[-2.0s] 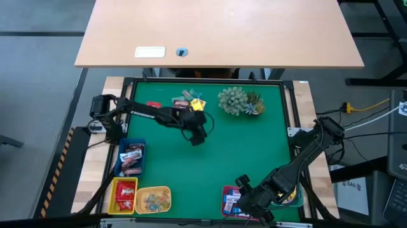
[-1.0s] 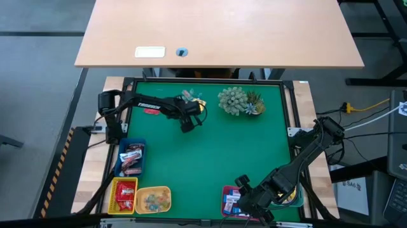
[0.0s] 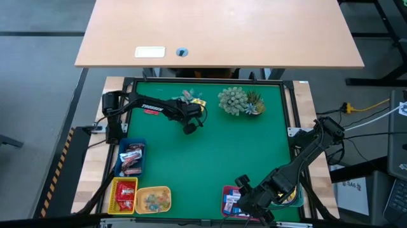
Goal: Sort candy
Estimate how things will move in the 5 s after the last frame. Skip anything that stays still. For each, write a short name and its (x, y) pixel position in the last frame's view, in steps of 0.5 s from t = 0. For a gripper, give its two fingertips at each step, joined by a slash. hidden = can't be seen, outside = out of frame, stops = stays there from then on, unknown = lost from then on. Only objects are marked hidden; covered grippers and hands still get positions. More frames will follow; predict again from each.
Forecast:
yellow candy packet: (195, 107) (203, 145) (207, 168) (209, 181) (213, 188) (220, 190) (227, 192) hidden (276, 188) hidden hidden
robot's left gripper: (187, 118)/(187, 118) (200, 143)/(200, 143) (215, 178)/(215, 178) (214, 187)/(214, 187) (214, 189)/(214, 189) (215, 188)/(215, 188) (218, 180)/(216, 186) (217, 180)/(215, 187) (217, 180)/(214, 187) (217, 180)/(214, 187) (223, 157)/(223, 164)
robot's right gripper: (246, 210)/(240, 201) (240, 194)/(236, 184) (230, 185)/(228, 175) (219, 187)/(216, 178) (219, 188)/(217, 182) (218, 185)/(218, 185) (227, 190)/(227, 190) (269, 194)/(269, 194) (287, 194)/(287, 194) (290, 195)/(289, 191) (284, 194)/(282, 182)

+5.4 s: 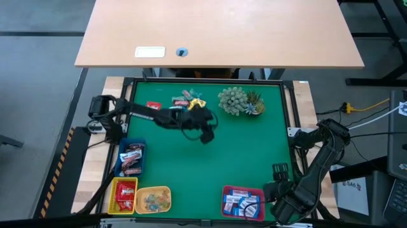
yellow candy packet: (195, 107) hidden hidden hidden hidden hidden (202, 114) (216, 144) (218, 162) (218, 174) (219, 175)
robot's left gripper: (215, 120)/(217, 126) (197, 104)/(200, 109) (195, 108)/(198, 113) (193, 109)/(195, 114) (192, 110)/(194, 114) (193, 114)/(194, 115) (198, 124)/(198, 124) (212, 153)/(212, 153) (214, 173)/(214, 173) (214, 178)/(214, 178) (216, 177)/(216, 177)
robot's right gripper: (279, 191)/(277, 180) (276, 192)/(274, 181) (275, 192)/(274, 181) (275, 192)/(274, 181) (275, 192)/(274, 181) (275, 192)/(274, 181) (269, 194)/(267, 182) (240, 184)/(238, 174) (221, 180)/(218, 169) (219, 182)/(217, 176) (219, 182)/(219, 182)

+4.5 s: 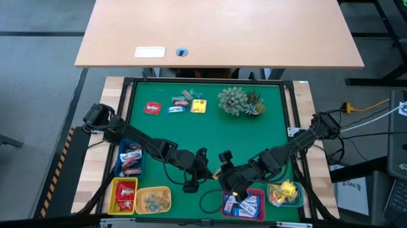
yellow candy packet: (218, 174) (219, 175) hidden hidden (278, 196) hidden hidden hidden hidden hidden hidden
robot's left gripper: (214, 178)/(214, 178) (216, 177)/(216, 177) (217, 172)/(216, 178) (217, 172)/(216, 178) (217, 172)/(216, 178) (217, 171)/(216, 177) (221, 141)/(223, 146) (204, 109)/(207, 113) (191, 99)/(193, 102) (186, 101)/(187, 105) (184, 101)/(185, 105)
robot's right gripper: (219, 182)/(217, 176) (219, 182)/(219, 182) (243, 198)/(243, 197) (272, 195)/(272, 195) (278, 190)/(278, 190) (279, 196)/(280, 187) (282, 201)/(282, 190) (277, 200)/(277, 189) (270, 196)/(270, 185) stops

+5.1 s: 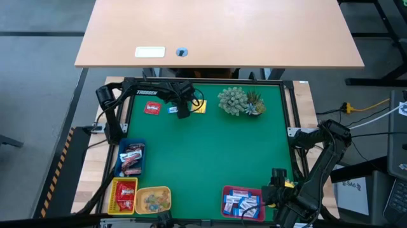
robot's left gripper: (184, 101)/(185, 105) (185, 102)/(185, 103) (189, 106)/(189, 106) (182, 135)/(182, 135) (150, 154)/(150, 154) (134, 159)/(134, 159) (130, 153)/(132, 157) (143, 149)/(147, 156) (173, 132)/(176, 140) (177, 110)/(180, 118) (177, 106)/(177, 114)
robot's right gripper: (269, 196)/(269, 185) (269, 196)/(269, 185) (269, 196)/(269, 185) (267, 200)/(267, 189) (265, 206)/(264, 194) (263, 208)/(262, 196) stops

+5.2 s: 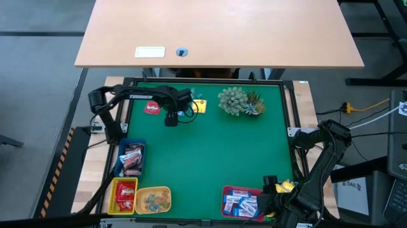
blue and white candy: (176, 111) (176, 111) (178, 111) (178, 112) (178, 113) (180, 116) (186, 130) (197, 152) (209, 171) (216, 178) (218, 179)
robot's left gripper: (175, 107)/(175, 115) (174, 105)/(174, 112) (175, 110)/(175, 117) (174, 113)/(174, 117) (175, 114)/(175, 117) (176, 115)/(176, 119) (182, 129)/(182, 132) (196, 153)/(195, 156) (208, 173)/(206, 176) (213, 180)/(211, 183) (213, 180)/(211, 183)
robot's right gripper: (262, 206)/(260, 195) (260, 205)/(259, 193) (260, 205)/(259, 193) (260, 205)/(259, 193) (260, 205)/(259, 193) (260, 205)/(259, 193) (258, 204)/(257, 192) (241, 189)/(241, 178) (220, 184)/(217, 173) (217, 185)/(213, 174) (216, 182)/(215, 178)

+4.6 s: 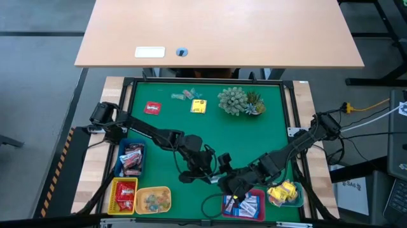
blue and white candy: (217, 179) (218, 180) (220, 180) (230, 199) (233, 202) stops
robot's left gripper: (213, 180)/(211, 183) (213, 180)/(211, 183) (218, 174)/(215, 180) (219, 173)/(216, 179) (220, 169)/(218, 176) (222, 163)/(221, 170) (214, 141)/(214, 147) (200, 99)/(202, 104) (186, 86)/(191, 88) (185, 93)/(190, 95) (185, 93)/(189, 95)
robot's right gripper: (217, 185)/(214, 175) (216, 181)/(215, 178) (218, 182)/(217, 181) (233, 200)/(232, 198) (242, 210)/(241, 208) (245, 204)/(241, 194) (239, 198)/(237, 188) stops

